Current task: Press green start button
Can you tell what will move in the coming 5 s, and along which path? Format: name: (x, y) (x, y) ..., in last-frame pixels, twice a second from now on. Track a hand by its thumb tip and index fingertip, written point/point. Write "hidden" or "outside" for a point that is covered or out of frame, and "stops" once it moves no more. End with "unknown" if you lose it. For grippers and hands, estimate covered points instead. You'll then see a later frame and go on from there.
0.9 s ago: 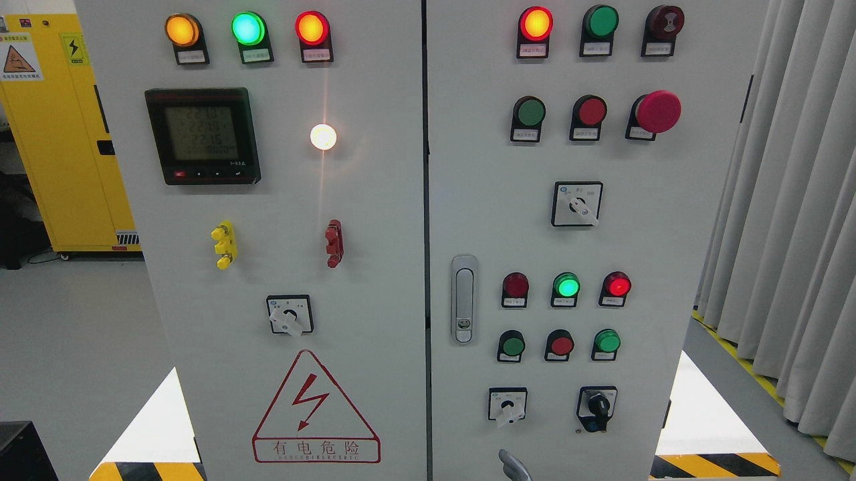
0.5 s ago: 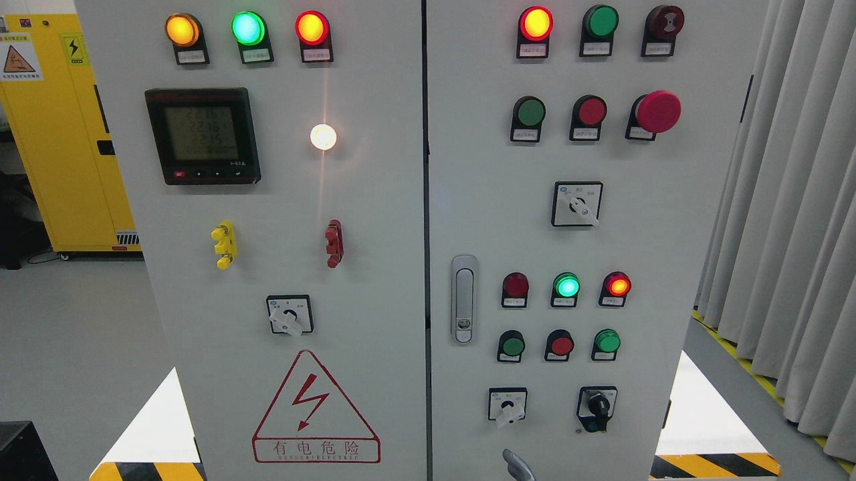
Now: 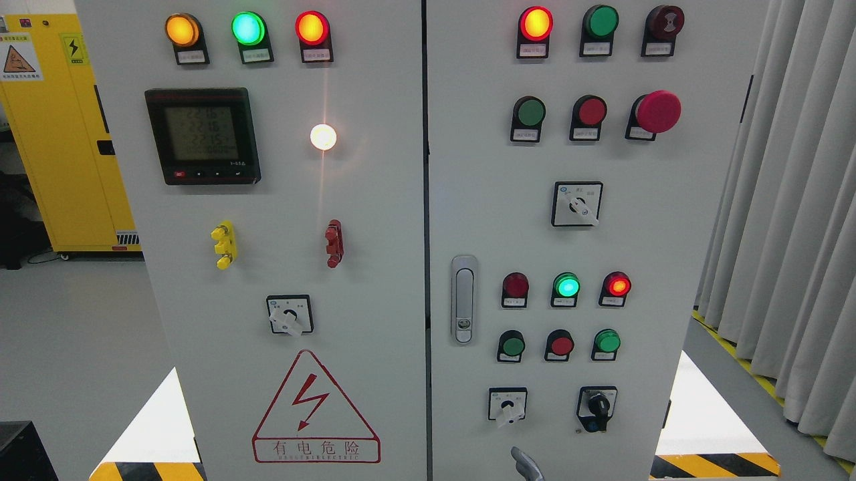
right robot hand: (511, 480)/(515, 450) (512, 480)/(519, 449) (513, 480)/(520, 444) (516, 476)/(518, 418) (524, 449)/(522, 379) (531, 425)/(526, 359) (531, 413)/(523, 350) (527, 411)/(519, 349) stops

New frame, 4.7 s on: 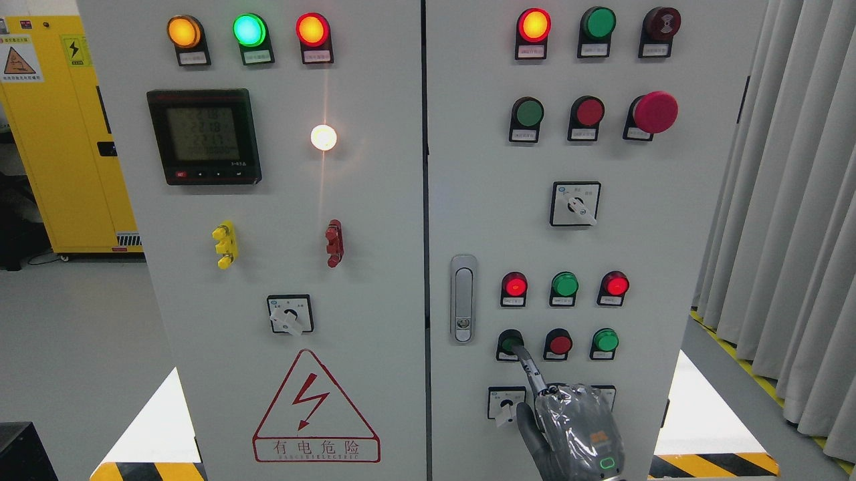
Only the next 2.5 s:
right robot hand: (522, 406)/(514, 346) (524, 407)/(515, 347) (526, 407)/(517, 347) (524, 416)/(519, 355) (517, 437)/(521, 375) (506, 457)/(524, 389)

